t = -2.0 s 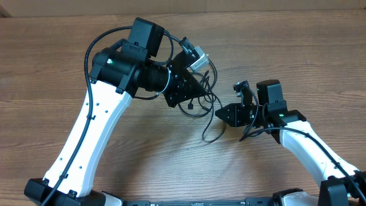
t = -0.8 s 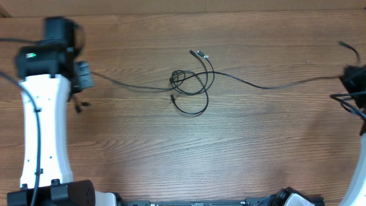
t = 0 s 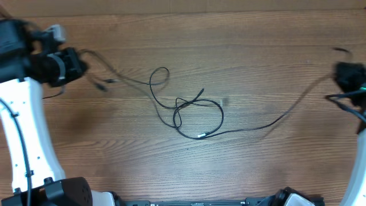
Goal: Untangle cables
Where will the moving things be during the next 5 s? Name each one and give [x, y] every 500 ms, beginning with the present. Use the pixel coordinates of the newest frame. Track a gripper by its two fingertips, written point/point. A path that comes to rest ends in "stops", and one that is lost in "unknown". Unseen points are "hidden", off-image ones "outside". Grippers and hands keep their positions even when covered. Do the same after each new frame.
black cable with white tag: [150, 93] [167, 98] [167, 98] [167, 98] [167, 98] [167, 97] [162, 74] [143, 64] [106, 79] [89, 97] [92, 104]
long black cable with silver plugs: [246, 114] [204, 122] [205, 120] [205, 120] [205, 120] [205, 121] [200, 113] [197, 107] stops
short coiled black cable: [182, 108] [170, 97] [170, 97] [170, 97] [170, 97] [170, 96] [165, 90] [160, 85] stops
robot's left gripper: [95, 66]/[95, 66] [129, 71]/[143, 73] [153, 84]/[167, 88] [169, 104]/[182, 110] [171, 118]/[184, 118] [188, 114]/[188, 114] [166, 28]/[166, 28] outside [23, 3]/[23, 3] outside outside
robot's right gripper: [327, 63]/[327, 63] [235, 78]/[250, 75] [241, 85]/[268, 84] stops

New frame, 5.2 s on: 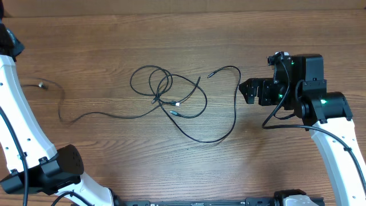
black cable with white tag: [94, 105] [98, 103] [98, 103] [98, 103] [98, 103] [98, 103] [98, 103] [98, 102] [96, 96] [66, 74] [51, 65]
long black cable with silver plugs: [198, 107] [198, 107] [198, 107] [198, 107] [198, 107] [198, 107] [198, 107] [198, 107] [198, 107] [188, 108] [175, 106]
short coiled black cable: [160, 85] [160, 85] [160, 85] [160, 85] [160, 85] [160, 85] [160, 85] [160, 85] [160, 85] [151, 83] [144, 80]
robot's left gripper: outside/[2, 53] [61, 54]/[76, 49] [67, 83]/[78, 77] [47, 113]/[62, 99] [61, 114]/[77, 100] [67, 112]/[81, 100] [66, 107]/[78, 96] [74, 104]/[74, 103] [70, 88]/[70, 88] [31, 58]/[31, 58] [4, 43]/[4, 43]

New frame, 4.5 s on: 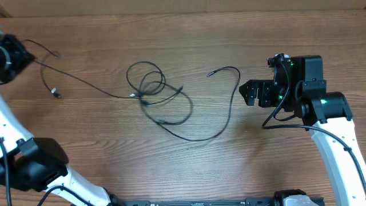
black cable with white tag: [66, 74] [51, 65] [38, 63] [30, 94] [25, 117] [22, 126] [22, 131] stops
long black cable with silver plugs: [188, 108] [175, 106] [165, 105] stops
short coiled black cable: [151, 83] [144, 80] [138, 78] stops
robot's left gripper: [31, 58]/[31, 58] [4, 43]/[4, 43] [2, 43]/[2, 43] outside outside outside [41, 51]/[71, 36] [88, 61]/[118, 51] [97, 96]/[130, 86] [128, 130]/[151, 114] [140, 139]/[158, 123]
robot's right gripper: [241, 90]/[268, 89] [242, 90]/[268, 89] [241, 89]/[268, 89] [241, 90]/[268, 89] [241, 90]/[268, 90] [241, 90]/[268, 90] [241, 91]/[267, 91] [248, 93]/[276, 95] [252, 94]/[281, 97] stops

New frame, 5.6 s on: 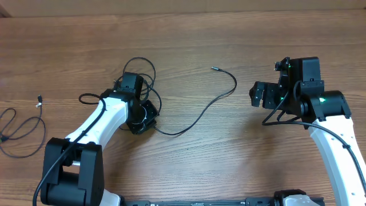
long black cable with silver plugs: [166, 104] [165, 83] [144, 53] [119, 45] [139, 42] [140, 53] [102, 69] [106, 53] [157, 37] [195, 42] [146, 43]
short coiled black cable: [138, 78] [138, 78] [138, 78] [138, 77] [138, 78] [138, 79] [138, 79] [138, 80] [139, 79] [147, 80] [152, 82]
robot's left gripper: [154, 125]/[154, 125] [152, 65]/[153, 65] outside outside outside outside [46, 51]/[46, 51] [44, 20]/[44, 20] outside outside outside
robot's right gripper: [252, 93]/[281, 97] [252, 94]/[281, 97] [252, 94]/[281, 97] [252, 94]/[281, 97] [252, 94]/[281, 98] [252, 94]/[281, 98] [252, 96]/[281, 99] [250, 91]/[278, 94] [233, 82]/[256, 83] [233, 81]/[255, 84] [232, 84]/[255, 87]

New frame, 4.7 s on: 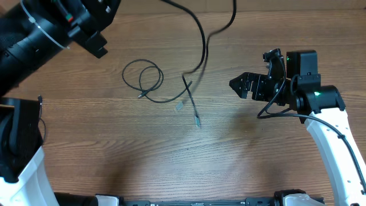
long black cable with silver plugs: [201, 46] [109, 41] [54, 39] hidden [48, 123] [47, 123] [46, 123] [45, 121] [44, 118] [42, 113] [40, 106]
robot's left gripper: outside outside outside outside [2, 73]/[3, 73] [32, 46]/[32, 46] outside outside/[6, 71] [2, 90]/[29, 63] [51, 104]/[82, 84] [89, 127]/[117, 111]

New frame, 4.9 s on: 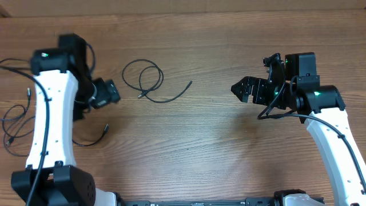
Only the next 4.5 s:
long black cable with silver plugs: [40, 106] [40, 106] [40, 106] [40, 106] [39, 108] [30, 97] [24, 94] [24, 102] [25, 107] [26, 109]
robot's left gripper: [86, 120]/[115, 105] [89, 142]/[110, 120] [77, 162]/[88, 136] [70, 154]/[74, 143] [77, 158]/[79, 151] [41, 127]/[41, 127] [5, 143]/[13, 115] [45, 116]/[59, 90] [107, 83]/[135, 76] [130, 67]/[157, 70]

